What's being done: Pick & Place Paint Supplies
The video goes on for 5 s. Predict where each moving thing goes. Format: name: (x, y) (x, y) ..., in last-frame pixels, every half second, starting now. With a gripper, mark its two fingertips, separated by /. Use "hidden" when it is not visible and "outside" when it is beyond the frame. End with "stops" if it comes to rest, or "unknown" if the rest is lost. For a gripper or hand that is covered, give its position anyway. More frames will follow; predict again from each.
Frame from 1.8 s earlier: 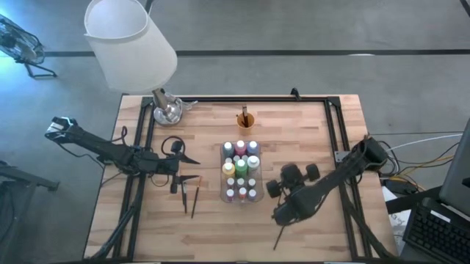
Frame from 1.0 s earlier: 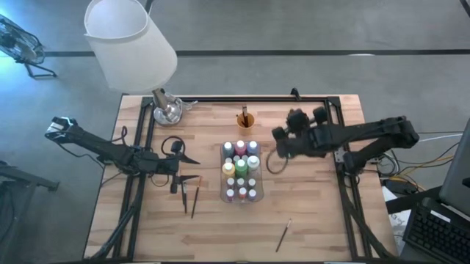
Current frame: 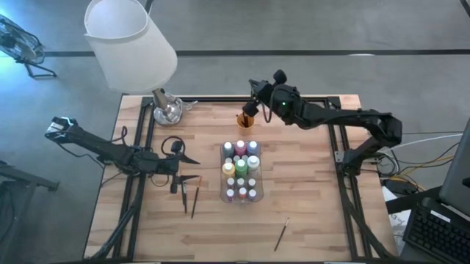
paintbrush with orange bristles: (251, 94) (250, 102) (248, 108) (246, 114) stops
robot's right gripper: (251, 80)/(251, 80) (248, 89)/(248, 89) (248, 96)/(248, 96) (243, 102)/(243, 102) (243, 105)/(243, 105) (244, 107)/(244, 107) (243, 108)/(245, 106) (246, 100)/(250, 94) (263, 101)/(267, 96) (274, 138)/(277, 136) (282, 183)/(285, 181)

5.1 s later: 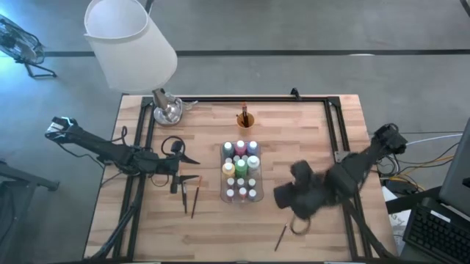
robot's right gripper: (284, 190)/(288, 188) (289, 215)/(295, 214) (283, 219)/(289, 218) (285, 219)/(291, 219) (284, 219)/(290, 218) (286, 219)/(288, 219) (286, 219)/(287, 219) (287, 220)/(287, 220) (288, 220)/(288, 220) (288, 218)/(288, 218) (289, 216)/(289, 216)

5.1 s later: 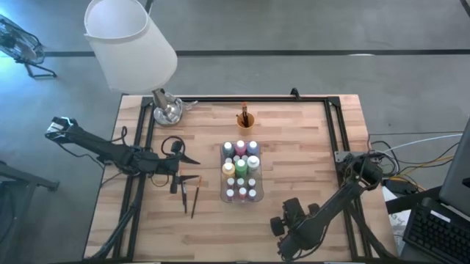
thin paintbrush with silver ferrule: hidden hidden hidden hidden (278, 115) (256, 101) (248, 106) (244, 114) (243, 117) stops
robot's right gripper: (290, 213)/(290, 213) (298, 187)/(298, 187) (296, 150)/(296, 150) (287, 123)/(287, 123) (273, 95)/(273, 95) (253, 88)/(253, 88) (243, 100)/(243, 100) (241, 103)/(241, 103) (240, 107)/(240, 107) stops

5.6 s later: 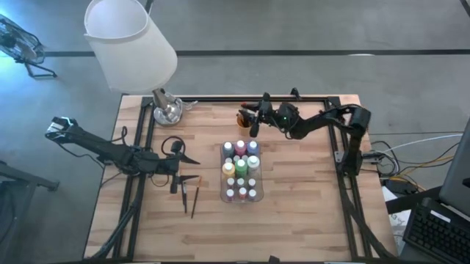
robot's left gripper: (199, 164)/(199, 175) (199, 164)/(199, 175) (199, 164)/(199, 175) (199, 164)/(199, 175) (199, 164)/(199, 175) (197, 166)/(197, 177) (197, 165)/(197, 176) (198, 146)/(201, 158) (195, 137)/(198, 149) (191, 131)/(196, 142) (190, 127)/(195, 139)
robot's right gripper: (239, 109)/(241, 105) (263, 112)/(264, 107) (288, 131)/(288, 131) (295, 147)/(295, 147) stops

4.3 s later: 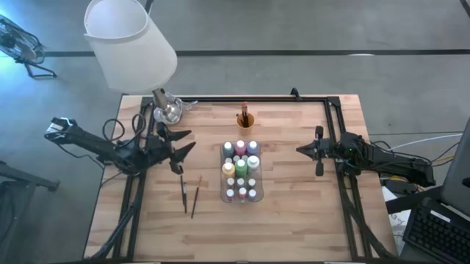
robot's left gripper: (192, 132)/(196, 143) (191, 130)/(196, 141) (192, 126)/(198, 138) (194, 121)/(202, 132) (191, 130)/(199, 140) (200, 141)/(208, 150) (183, 147)/(193, 153) (172, 153)/(182, 158) (169, 159)/(180, 161) (174, 161)/(184, 162) (174, 165)/(184, 165)

